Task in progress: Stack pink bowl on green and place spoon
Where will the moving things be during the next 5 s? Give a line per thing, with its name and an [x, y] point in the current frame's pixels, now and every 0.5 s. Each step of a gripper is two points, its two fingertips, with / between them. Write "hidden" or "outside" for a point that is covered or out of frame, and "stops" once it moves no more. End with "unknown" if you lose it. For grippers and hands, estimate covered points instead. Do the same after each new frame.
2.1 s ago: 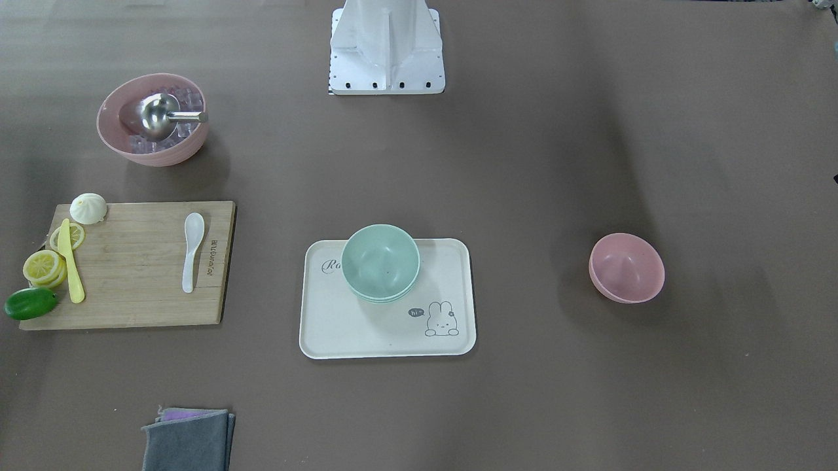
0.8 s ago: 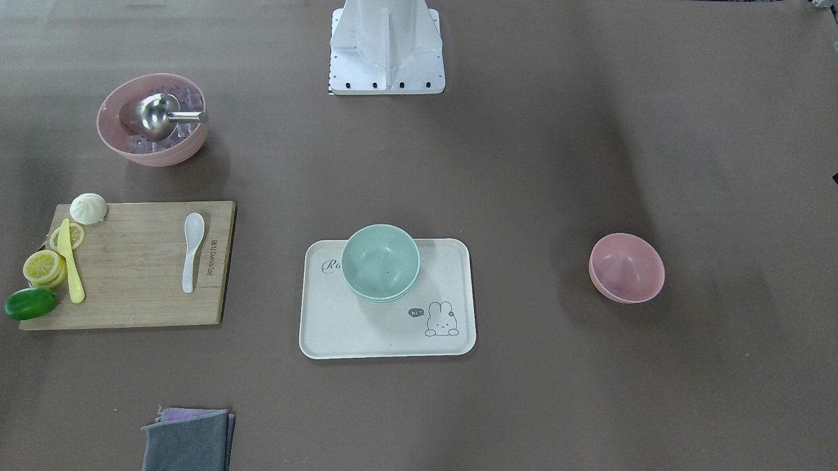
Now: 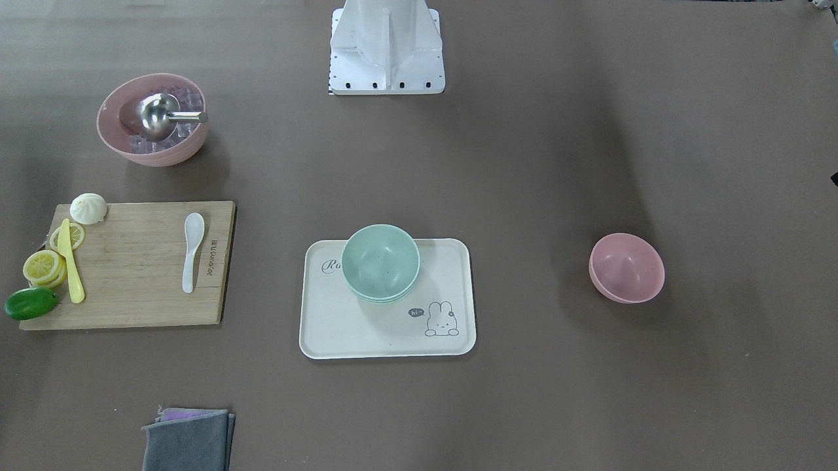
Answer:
small pink bowl: [626, 268] [626, 268] [626, 268] [626, 268] [626, 268] [626, 268] [623, 265] [620, 261] [590, 261] [525, 264] [459, 268]
robot's left gripper: outside/[836, 184] outside/[836, 185] outside/[833, 186] outside/[798, 205] [786, 229]/[743, 222] [688, 245]/[646, 240] [672, 254]/[633, 252] [664, 258]/[638, 257] [642, 262]/[640, 262] [582, 268]/[580, 268] [498, 267]/[496, 267]
robot's right gripper: outside outside outside outside [32, 265]/outside [114, 268]/[63, 278] [160, 263]/[111, 273] [176, 256]/[128, 267] [192, 256]/[144, 269] [191, 256]/[141, 264] [192, 244]/[146, 251]

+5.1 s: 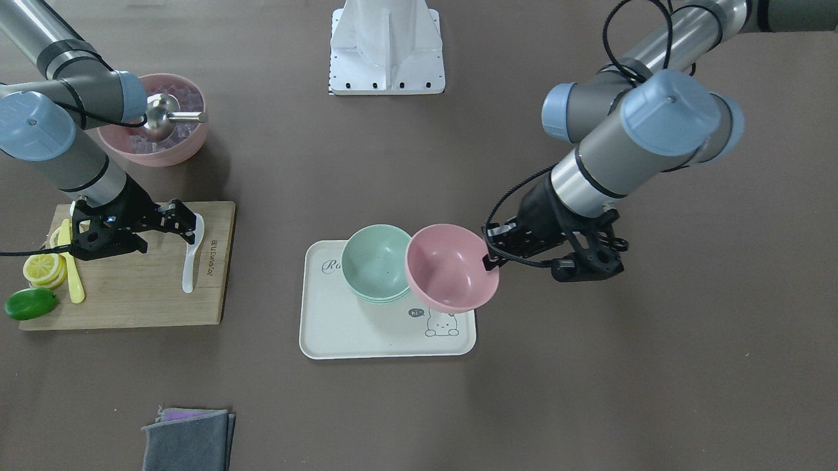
small pink bowl: [452, 268] [428, 262] [403, 256] [379, 250] [379, 259] stops
white spoon: [192, 249] [192, 249] [192, 249] [192, 249] [198, 251] [227, 253] [290, 249] [371, 239] [377, 239] stops
robot's left gripper: [488, 266]/[486, 266] [440, 262]/[438, 262] [416, 251]/[414, 251] [420, 255]/[411, 255] [452, 256]/[409, 258] [513, 243]/[463, 244] [616, 230]/[569, 227] [658, 230]/[611, 226] [661, 231]/[615, 228] [661, 230]/[616, 228] [724, 228]/[677, 223]
robot's right gripper: [194, 244]/[149, 251] [211, 243]/[170, 251] [215, 247]/[178, 254] [214, 252]/[182, 258] [205, 257]/[200, 258] [225, 261]/[222, 261] [313, 258]/[310, 258] [377, 252]/[373, 252] [379, 259]/[342, 254] [294, 278]/[243, 271] [68, 285]/[12, 288]

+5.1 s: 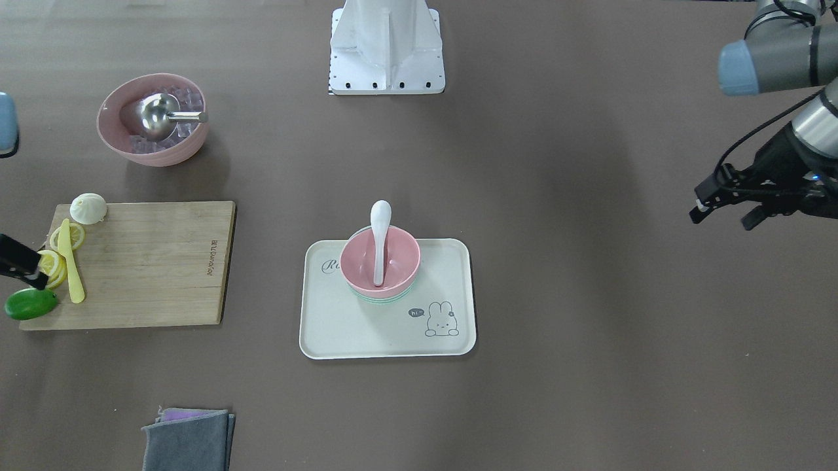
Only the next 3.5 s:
robot's left gripper: [739, 227]/[691, 221] outside/[793, 188] outside/[825, 177] outside/[832, 182] outside outside stops
robot's right gripper: [44, 284]/outside outside outside outside outside outside outside outside

